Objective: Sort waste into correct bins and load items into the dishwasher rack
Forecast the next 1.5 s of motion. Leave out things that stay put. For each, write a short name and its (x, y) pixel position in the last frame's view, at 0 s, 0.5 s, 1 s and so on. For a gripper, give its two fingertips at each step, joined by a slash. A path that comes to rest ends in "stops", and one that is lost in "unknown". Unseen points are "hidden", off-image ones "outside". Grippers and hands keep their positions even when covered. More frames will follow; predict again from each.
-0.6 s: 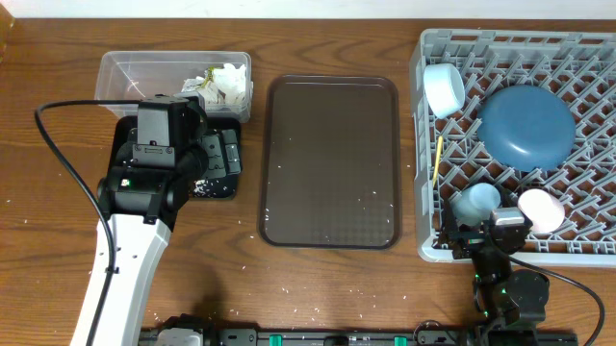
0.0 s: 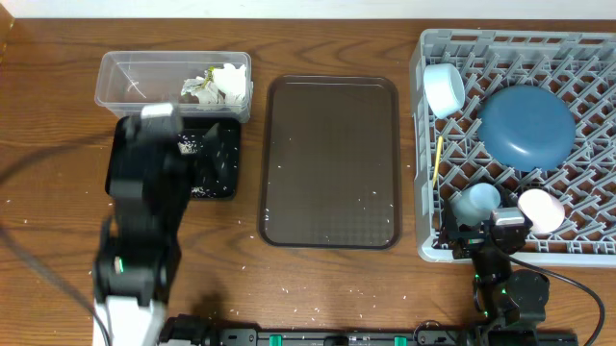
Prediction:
robot's left gripper: (163, 138)/(214, 128) (166, 191)/(212, 185) (174, 199)/(220, 195) (174, 199)/(221, 195)

